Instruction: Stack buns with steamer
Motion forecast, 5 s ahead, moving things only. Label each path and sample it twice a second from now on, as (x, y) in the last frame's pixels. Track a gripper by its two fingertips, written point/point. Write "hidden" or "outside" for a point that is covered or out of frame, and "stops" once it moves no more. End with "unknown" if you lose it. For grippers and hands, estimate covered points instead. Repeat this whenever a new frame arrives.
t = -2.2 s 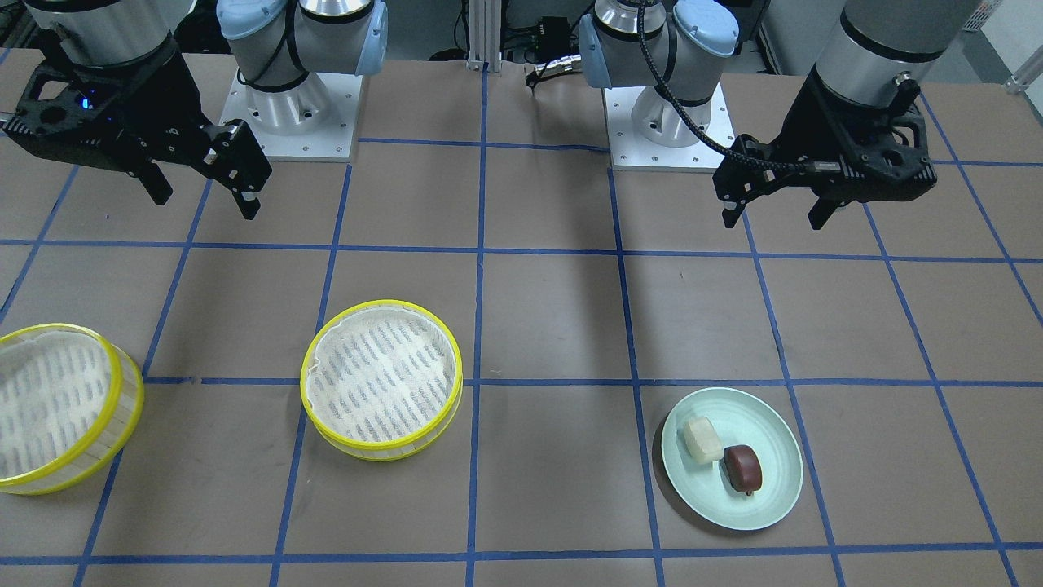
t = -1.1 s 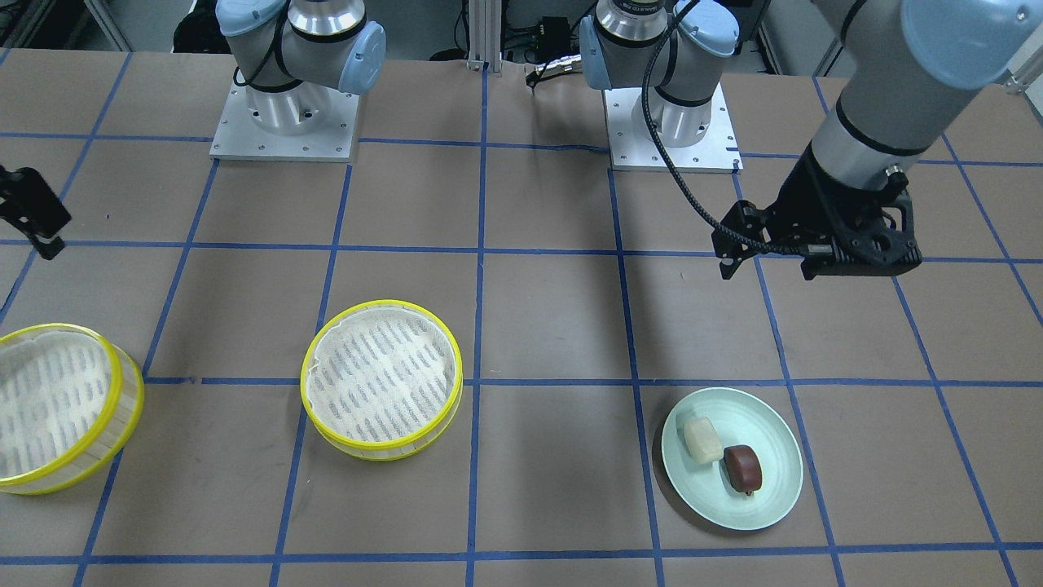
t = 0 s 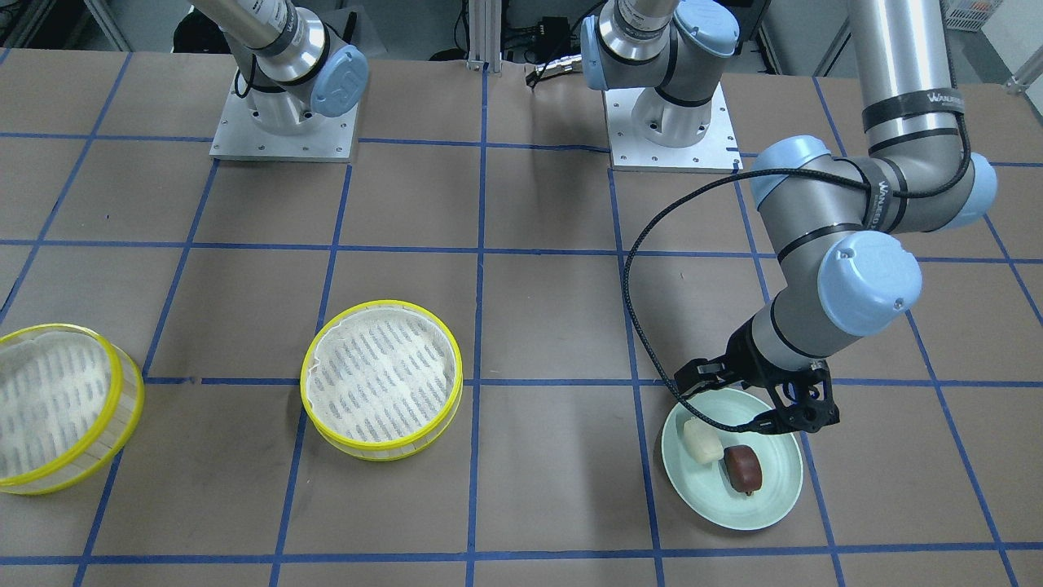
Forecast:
white bun: (702, 439) (702, 439) (702, 439) (706, 441) (659, 423) (582, 394) (521, 372) (486, 363) (451, 355) (425, 349) (425, 349)
yellow-rimmed steamer tray: (50, 408) (50, 408) (50, 408) (43, 409) (33, 404) (23, 396) (19, 391) (28, 391) (36, 391) (73, 389) (182, 380)
robot's left gripper: (738, 381)/(684, 391) (723, 403)/(677, 414) (717, 417)/(675, 429) (700, 426)/(685, 430) (697, 418)/(689, 421) (601, 383)/(594, 385) (487, 342)/(480, 343) (425, 332)/(419, 333) (435, 333)/(397, 337) (481, 348)/(419, 355) (600, 376)/(535, 377)
robot's right gripper: outside outside outside outside outside outside outside outside outside outside (111, 345)/(104, 343)

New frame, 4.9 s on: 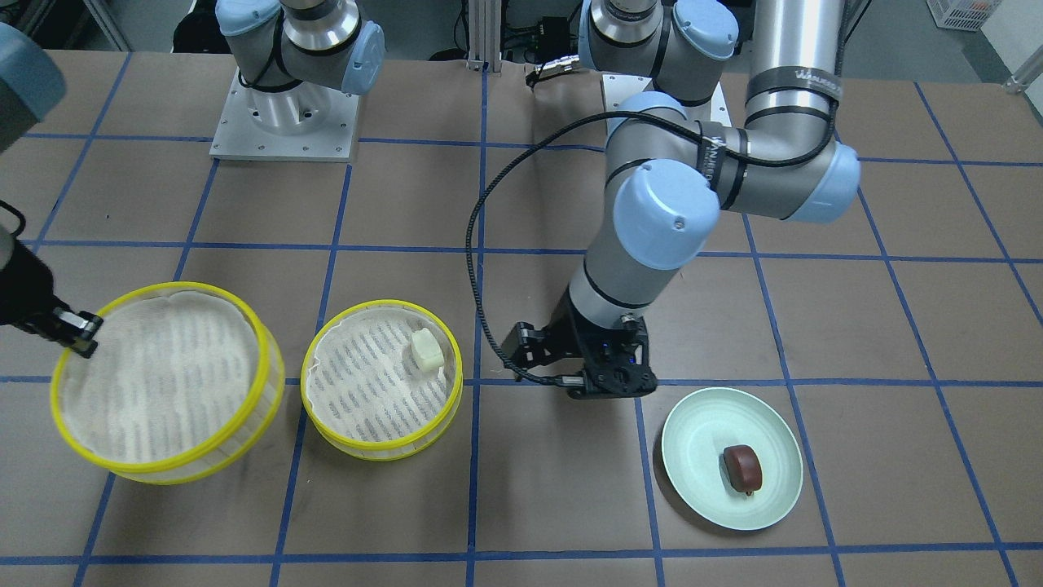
brown bun: (743, 468) (743, 468) (743, 468) (743, 468) (743, 468) (739, 465) (730, 459) (721, 453) (629, 416) (535, 377) (440, 337)
yellow-rimmed steamer tray: (166, 382) (265, 373) (360, 365) (365, 360) (371, 355) stops
robot's left gripper: (576, 372)/(512, 375) (710, 387)/(642, 384) (764, 397)/(697, 396) (778, 425)/(717, 429) (759, 442)/(715, 448) (735, 450)/(711, 453) (734, 451)/(728, 452) (709, 437)/(703, 438) (598, 401)/(593, 402) (482, 351)/(477, 351) (427, 319)/(422, 319)
robot's right gripper: (83, 348)/(77, 346) (235, 323)/(230, 320) (291, 327)/(285, 325) (304, 336)/(298, 333) (305, 327)/(300, 324) (308, 311)/(303, 309) (319, 320)/(286, 305) (294, 335)/(229, 307) (157, 304)/(81, 276) outside outside

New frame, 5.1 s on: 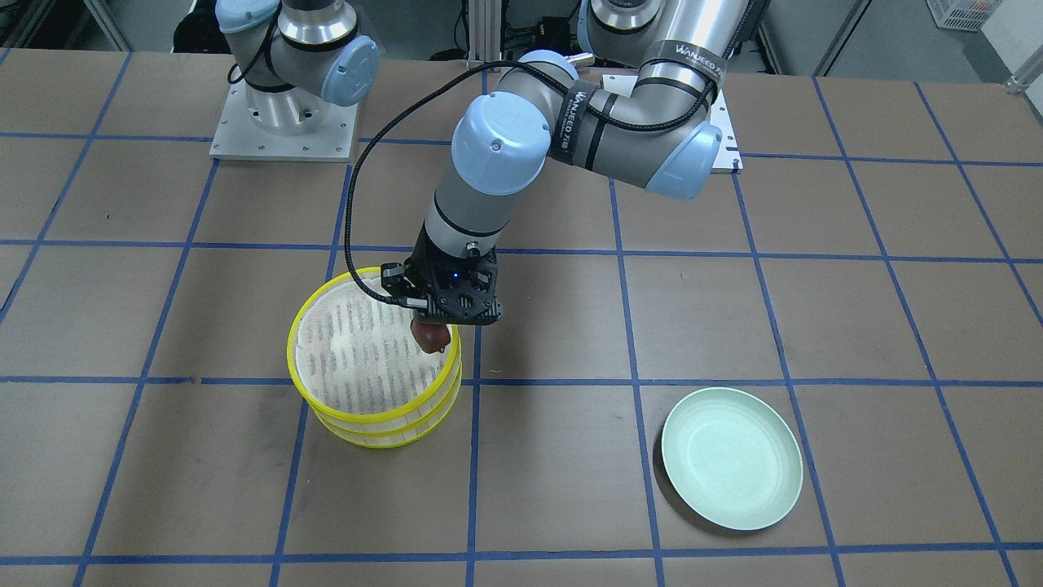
robot's left gripper: (423, 316)/(418, 315) (423, 305)/(393, 303) (473, 303)/(406, 302) (601, 301)/(529, 297) (724, 276)/(646, 274) (781, 237)/(700, 236) (784, 226)/(703, 225) stops
robot's right gripper: outside outside outside (144, 227)/(58, 213) (268, 224)/(185, 215) (277, 225)/(194, 217) (274, 227)/(192, 219) (269, 235)/(185, 227) (262, 238)/(178, 229) (253, 239)/(170, 229) (250, 238)/(166, 227)

